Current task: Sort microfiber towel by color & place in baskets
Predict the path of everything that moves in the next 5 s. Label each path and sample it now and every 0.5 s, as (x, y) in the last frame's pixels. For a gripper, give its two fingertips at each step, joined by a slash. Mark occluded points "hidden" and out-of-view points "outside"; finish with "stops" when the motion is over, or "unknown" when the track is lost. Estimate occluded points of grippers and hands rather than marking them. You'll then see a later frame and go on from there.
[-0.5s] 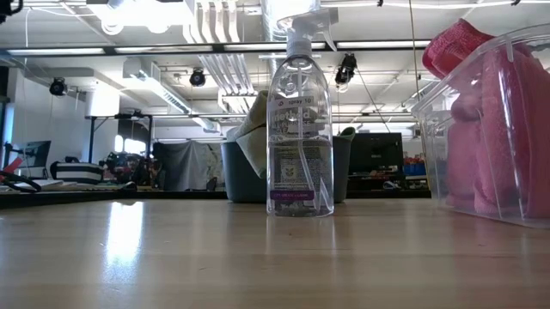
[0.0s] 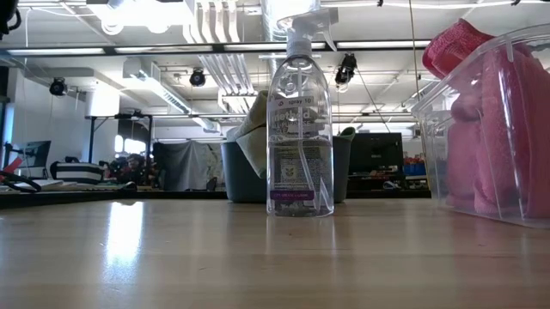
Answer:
robot's left gripper: outside outside outside outside (94, 9)/outside (131, 47)/(116, 33) (131, 48)/(116, 36) (131, 48)/(116, 36) (131, 45)/(115, 33) (121, 19)/(107, 3) (139, 41)/(134, 30)
robot's right gripper: outside outside outside outside outside (486, 24)/(467, 42) (486, 23)/(467, 39) (487, 23)/(466, 40) (486, 24)/(467, 39) (460, 51)/(447, 63) (423, 84)/(423, 91)

